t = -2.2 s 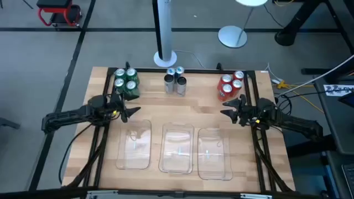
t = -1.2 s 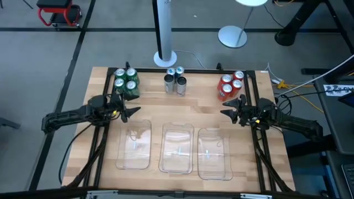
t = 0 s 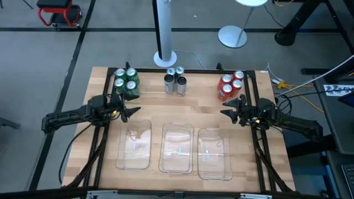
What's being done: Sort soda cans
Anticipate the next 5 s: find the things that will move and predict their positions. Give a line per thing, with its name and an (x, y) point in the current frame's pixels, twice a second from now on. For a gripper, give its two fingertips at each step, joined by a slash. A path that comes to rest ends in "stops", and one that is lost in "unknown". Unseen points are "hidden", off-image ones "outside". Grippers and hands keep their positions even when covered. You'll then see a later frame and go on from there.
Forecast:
robot's left gripper: (139, 97)/(141, 107) (139, 97)/(141, 107) (139, 97)/(141, 107) (140, 98)/(141, 107) (139, 97)/(141, 107) (135, 90)/(139, 98) (132, 81)/(139, 87) (129, 75)/(139, 81) (128, 76)/(137, 81) (128, 79)/(137, 84) (126, 79)/(135, 85)

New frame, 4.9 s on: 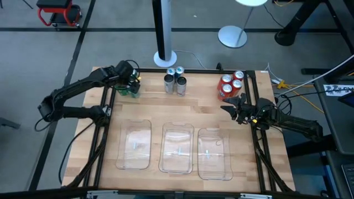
green soda can: (133, 90) (133, 90) (133, 90) (133, 90) (133, 90) (133, 89) (136, 93) (140, 108) (138, 124) (138, 134) (139, 136)
robot's left gripper: (126, 80)/(136, 85) (127, 82)/(136, 87) (128, 84)/(137, 90) (130, 85)/(139, 90) (131, 86)/(139, 91) (128, 84)/(136, 89) (132, 85)/(140, 91) (135, 101)/(141, 108) (133, 116)/(140, 124) (136, 127)/(142, 135) (137, 130)/(144, 138)

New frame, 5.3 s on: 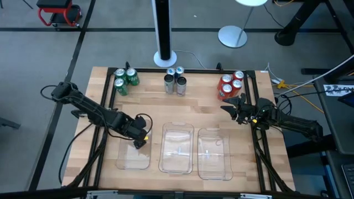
robot's left gripper: (137, 130)/(143, 138) (136, 129)/(142, 139) (134, 131)/(141, 140) (135, 118)/(142, 128) (140, 102)/(148, 111) (144, 93)/(150, 103) (144, 86)/(151, 95) (143, 79)/(151, 87) (128, 74)/(138, 80) (116, 75)/(128, 79) (113, 82)/(124, 85)

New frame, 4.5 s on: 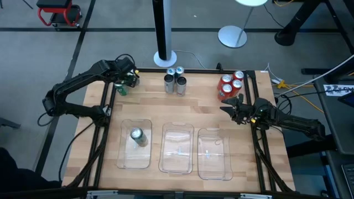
robot's left gripper: (116, 75)/(128, 79) (113, 82)/(124, 85) (112, 80)/(124, 82) (113, 81)/(125, 84) (113, 82)/(124, 84) (113, 79)/(124, 81) (111, 81)/(123, 83) (113, 83)/(124, 85) (115, 86)/(125, 88) (115, 87)/(125, 89) (119, 81)/(128, 84)

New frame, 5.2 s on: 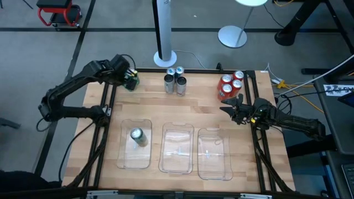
green soda can: (128, 83) (139, 98) (142, 119) (139, 138) (138, 147) hidden hidden (142, 152) stops
robot's left gripper: (123, 80)/(132, 84) (135, 91)/(142, 97) (139, 115)/(143, 122) (135, 133)/(141, 141) (136, 144)/(143, 153) (138, 147)/(144, 156) (137, 146)/(144, 157) (140, 133)/(148, 144) (146, 101)/(156, 111) (140, 76)/(152, 84) (128, 62)/(140, 69)

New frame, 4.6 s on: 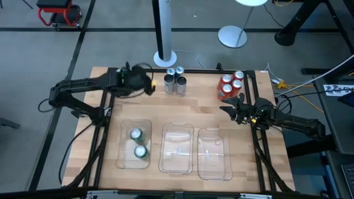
green soda can: hidden hidden (133, 77) (133, 77) (133, 77) (134, 78) (134, 78) (135, 80) (139, 83) (142, 97) (138, 114)
robot's left gripper: (137, 72)/(149, 79) (127, 62)/(139, 68) (126, 62)/(137, 69) (128, 68)/(138, 74) (127, 70)/(137, 76) (129, 75)/(139, 81) (131, 76)/(139, 81) (132, 78)/(140, 83) (132, 78)/(140, 84) (140, 89)/(148, 96) (132, 108)/(139, 116)

